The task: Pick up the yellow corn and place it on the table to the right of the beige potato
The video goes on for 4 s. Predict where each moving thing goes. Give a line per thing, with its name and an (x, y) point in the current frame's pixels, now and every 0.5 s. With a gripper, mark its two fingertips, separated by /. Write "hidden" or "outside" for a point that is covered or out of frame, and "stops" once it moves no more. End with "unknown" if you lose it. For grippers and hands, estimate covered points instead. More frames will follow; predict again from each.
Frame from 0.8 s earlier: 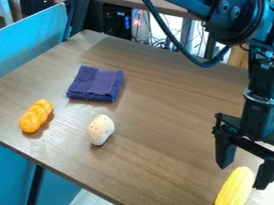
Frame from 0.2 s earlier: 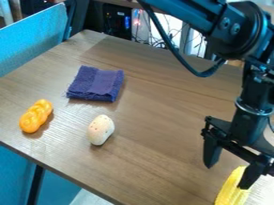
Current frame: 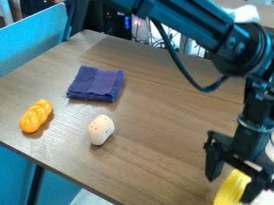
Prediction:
yellow corn: (233, 193) (231, 195) (229, 195) (220, 173) (181, 152) (144, 140) (141, 149) (143, 150) (146, 150)
black robot gripper: (211, 181)/(244, 203) (210, 196)/(243, 203) (210, 200)/(239, 203) (200, 177)/(229, 192) (163, 158)/(190, 171) (127, 148)/(152, 158) (126, 148)/(151, 157) (133, 128)/(161, 135) (140, 108)/(171, 114)

